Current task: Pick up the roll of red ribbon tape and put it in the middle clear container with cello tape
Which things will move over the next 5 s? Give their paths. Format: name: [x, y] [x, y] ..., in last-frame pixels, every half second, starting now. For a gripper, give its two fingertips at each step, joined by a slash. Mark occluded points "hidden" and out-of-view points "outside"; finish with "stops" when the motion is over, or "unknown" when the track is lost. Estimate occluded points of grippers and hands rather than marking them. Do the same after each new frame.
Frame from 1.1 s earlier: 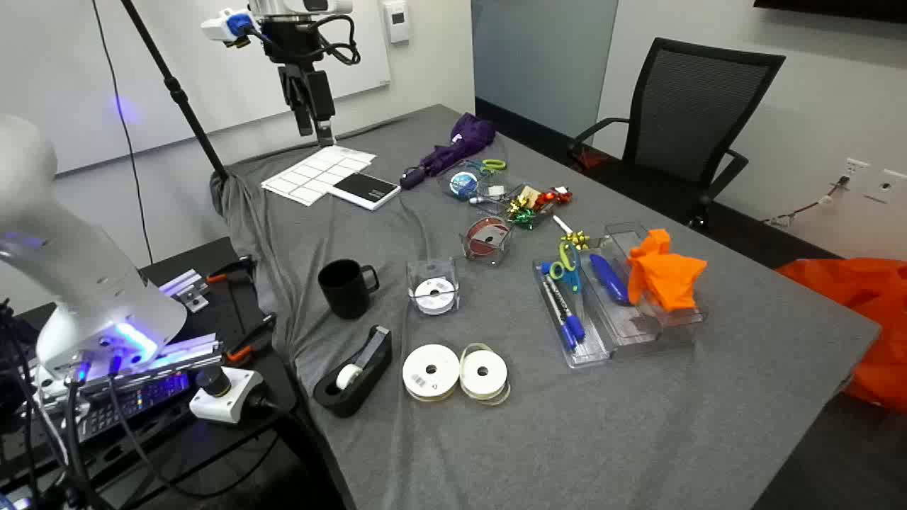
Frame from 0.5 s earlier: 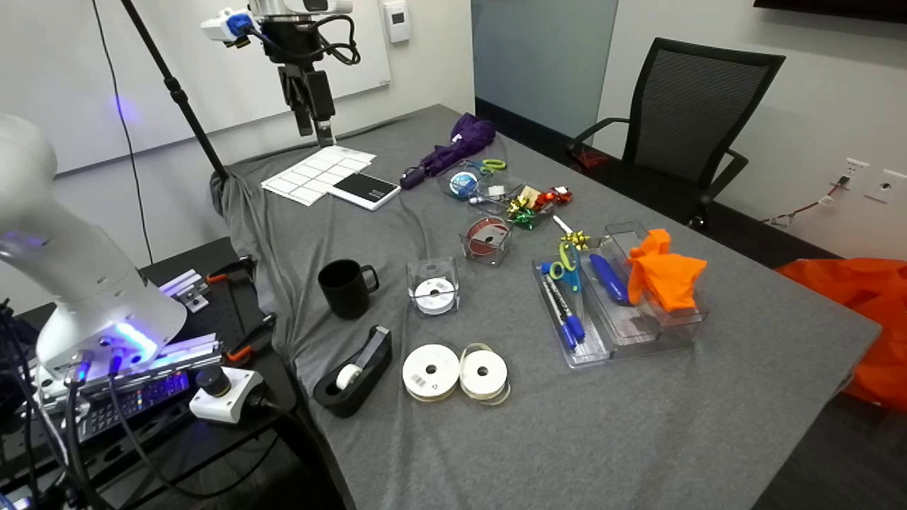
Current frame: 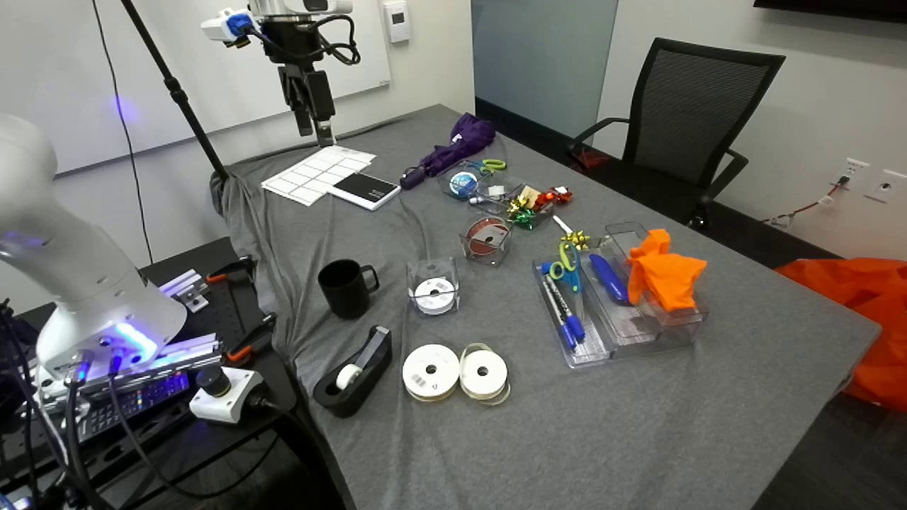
gripper: [328, 143]/[309, 134] [329, 136]/[313, 122] [378, 114]/[365, 93] [429, 115]/[416, 91] [429, 109]/[416, 85] [466, 142]/[454, 117] [499, 186]/[488, 161] [511, 218]/[498, 195] [510, 229]/[495, 205] [503, 233]/[491, 209] [496, 233]/[490, 221]

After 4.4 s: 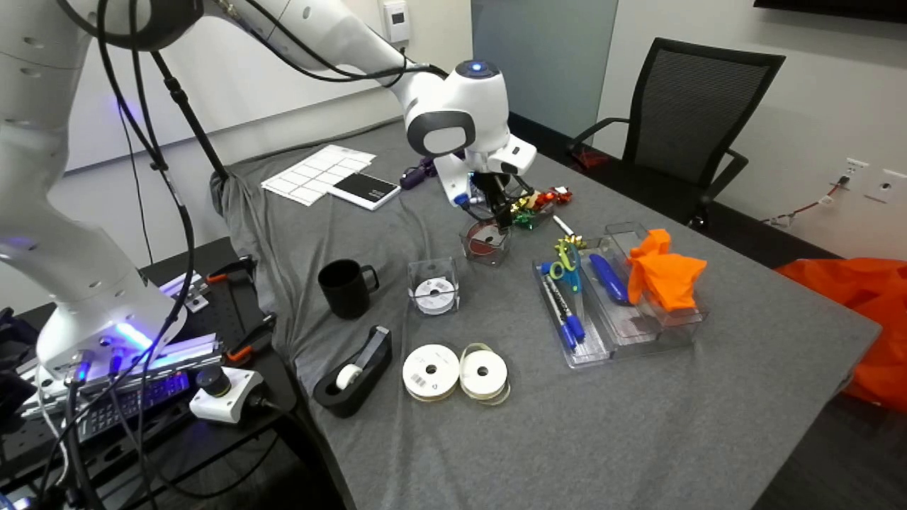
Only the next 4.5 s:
red ribbon roll: [486, 235] [485, 236] [485, 236] [487, 226] [481, 203] [475, 174] [480, 149] [496, 165] [498, 185] [500, 190]
gripper: [504, 232]/[492, 208] [496, 233]/[489, 219] [495, 231]/[492, 223] [496, 221]/[493, 212] [490, 200]/[487, 192] [484, 165]/[483, 155] [491, 142]/[491, 132] [508, 159]/[510, 149] [514, 186]/[515, 174] [519, 197]/[518, 171]

